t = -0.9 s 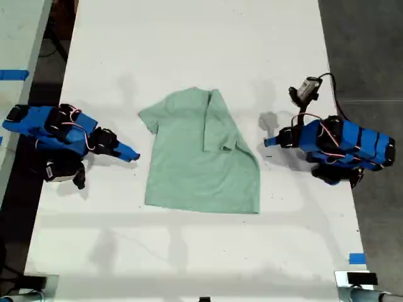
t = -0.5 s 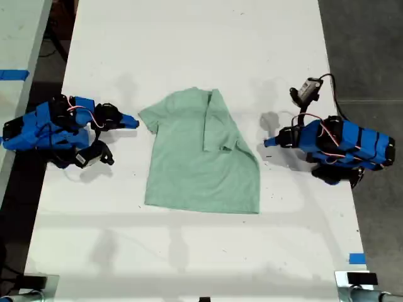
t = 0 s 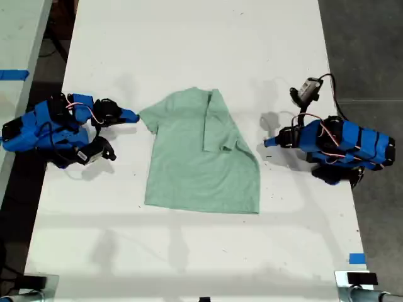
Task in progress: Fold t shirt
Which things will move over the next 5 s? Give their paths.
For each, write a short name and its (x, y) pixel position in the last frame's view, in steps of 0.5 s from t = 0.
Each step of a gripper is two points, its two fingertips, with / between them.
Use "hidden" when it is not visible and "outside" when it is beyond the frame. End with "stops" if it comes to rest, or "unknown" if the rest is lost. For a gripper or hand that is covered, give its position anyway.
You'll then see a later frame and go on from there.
robot's left gripper: (138, 120)/(138, 120) (136, 120)/(147, 117) (140, 113)/(151, 110) (146, 119)/(146, 119) (160, 104)/(161, 104) (192, 119)/(192, 119) (204, 136)/(214, 138) (153, 117)/(154, 117) (139, 119)/(139, 119) (137, 117)/(137, 117) (137, 116)/(137, 116)

